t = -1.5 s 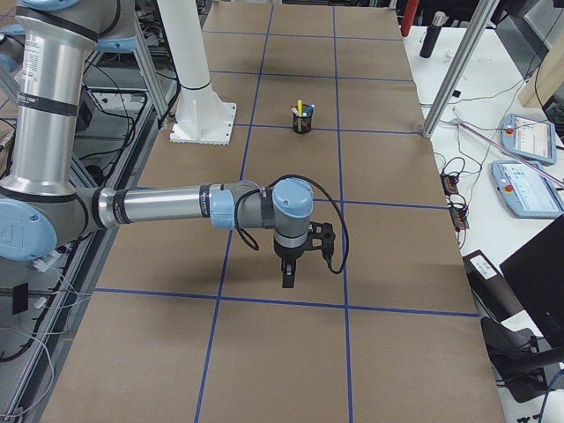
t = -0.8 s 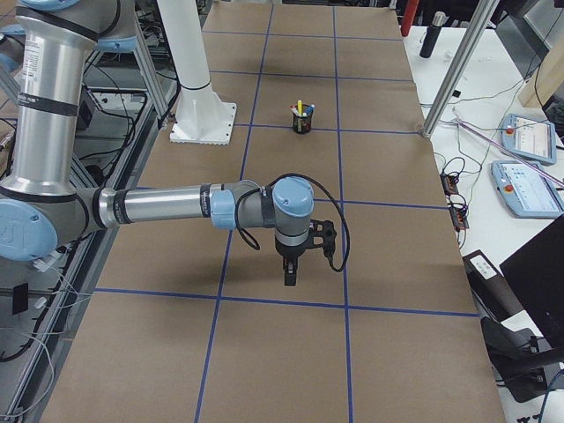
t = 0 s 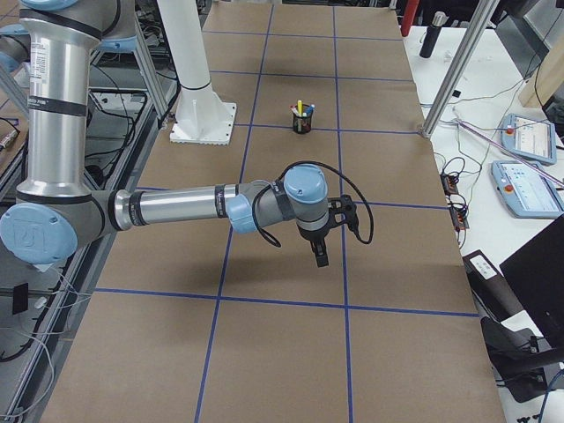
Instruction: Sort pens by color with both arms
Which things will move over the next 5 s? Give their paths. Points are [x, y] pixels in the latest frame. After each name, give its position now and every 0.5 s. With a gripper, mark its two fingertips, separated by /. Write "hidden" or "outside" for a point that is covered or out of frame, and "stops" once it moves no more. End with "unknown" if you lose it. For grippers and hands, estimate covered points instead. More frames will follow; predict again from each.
robot's left gripper: outside outside [342, 3]/[339, 7] [340, 24]/[337, 29] [339, 28]/[336, 33] stops
robot's right gripper: [314, 232]/[322, 261] [334, 186]/[342, 211] [345, 138]/[349, 161] [341, 106]/[342, 126] [331, 90]/[332, 106] [325, 86]/[327, 100] [314, 95]/[317, 104] [312, 102]/[315, 109] [310, 104]/[312, 110] [310, 106]/[311, 109] [311, 99]/[312, 102]

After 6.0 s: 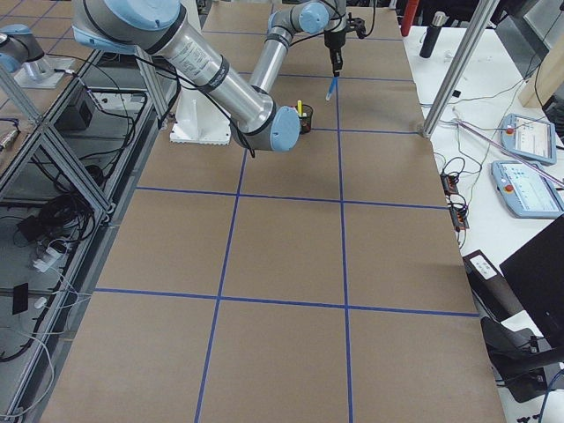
blue pen: [331, 88] [357, 108] [383, 128] [392, 140] [383, 143] [369, 149] [365, 152] stops
robot's left gripper: [338, 28]/[335, 33] [338, 28]/[335, 33] [338, 28]/[335, 33] [338, 28]/[335, 33] [338, 28]/[335, 33] [338, 28]/[335, 33] [338, 29]/[336, 33] [331, 42]/[332, 47] [311, 64]/[313, 72] [293, 87]/[295, 97] [292, 103]/[293, 111]
robot's right gripper: [335, 74]/[336, 76] [363, 91]/[364, 93] [386, 118]/[387, 120] [393, 129]/[393, 132] [380, 132]/[380, 136] [375, 129]/[374, 140] [374, 125]/[372, 141] [366, 126]/[364, 142] [349, 139]/[351, 156] [342, 146]/[344, 164] [342, 146]/[344, 164]

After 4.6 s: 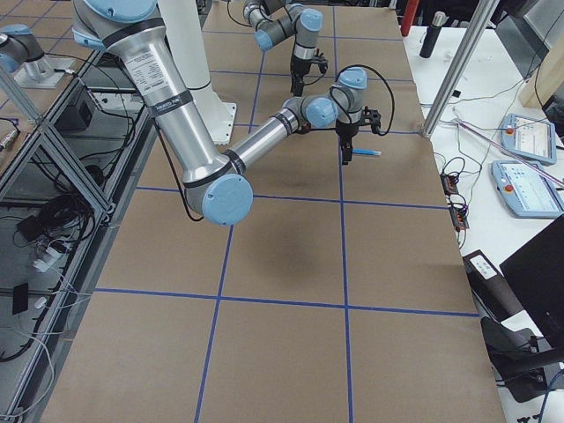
white marker with red cap: hidden hidden hidden hidden hidden [297, 98] [312, 92] [330, 91] [353, 105] [375, 118] [378, 126]
robot's left gripper: [292, 92]/[294, 102] [292, 104]/[293, 112] [292, 106]/[293, 112] [292, 108]/[292, 110] [288, 100]/[288, 102] [282, 85]/[282, 87] [289, 79]/[289, 81] [324, 82]/[325, 83] [353, 96]/[353, 98] [365, 113]/[366, 114] [362, 126]/[362, 128]

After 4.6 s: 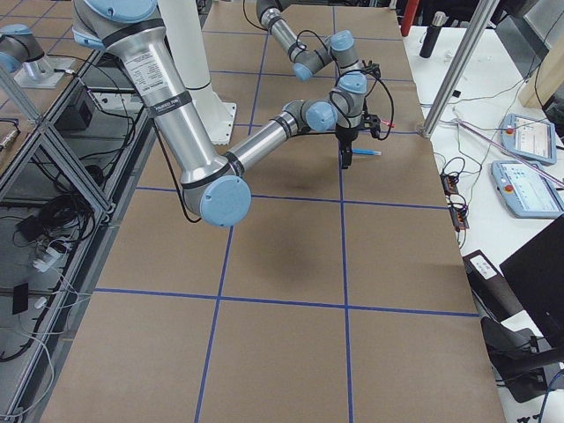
white marker with red cap: [380, 121] [378, 127] [376, 134] [373, 139] [369, 143] [365, 147] stops
robot's left gripper: [365, 116]/[366, 118] [362, 127]/[362, 129] [364, 130]/[364, 132] [356, 136]/[356, 138] [354, 137]/[354, 139] [353, 136]/[353, 140] [353, 130]/[354, 139] [348, 112]/[348, 122] [338, 80]/[337, 90] [332, 59]/[329, 67] [330, 52]/[326, 59]
robot's right gripper: [342, 150]/[344, 168] [341, 151]/[343, 169] [341, 151]/[343, 169] [341, 152]/[343, 170] [340, 152]/[343, 170] [340, 152]/[342, 170] [341, 150]/[343, 167] [341, 143]/[343, 161] [337, 130]/[338, 148] [325, 114]/[324, 133] [314, 108]/[313, 128]

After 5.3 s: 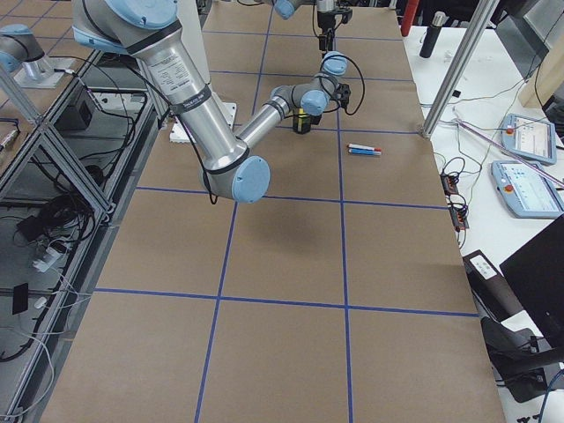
robot's right gripper: [312, 104]/[312, 123] [309, 103]/[310, 121] [304, 109]/[304, 118] [301, 111]/[301, 120] [301, 113]/[301, 119] [301, 115]/[301, 117] [304, 107]/[305, 117] [312, 97]/[314, 113] [315, 99]/[317, 109] [314, 103]/[315, 111] [311, 105]/[312, 112]

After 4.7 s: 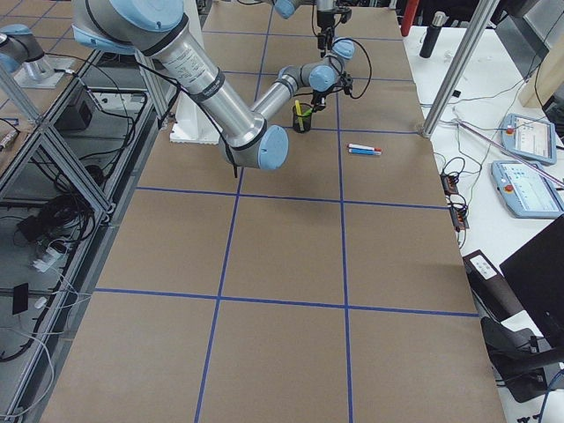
green pen: [304, 116] [304, 116] [304, 116] [304, 116] [317, 103] [332, 88] [349, 91] [368, 101] [382, 111] [373, 123] [365, 134]
robot's right gripper: [312, 104]/[313, 111] [310, 106]/[311, 112] [310, 106]/[310, 111] [310, 106]/[311, 109] [316, 94]/[316, 98] [331, 73]/[332, 77] [357, 77]/[357, 81] [376, 88]/[375, 91] [379, 101]/[378, 104] [375, 111]/[373, 114] [373, 111]/[368, 120]

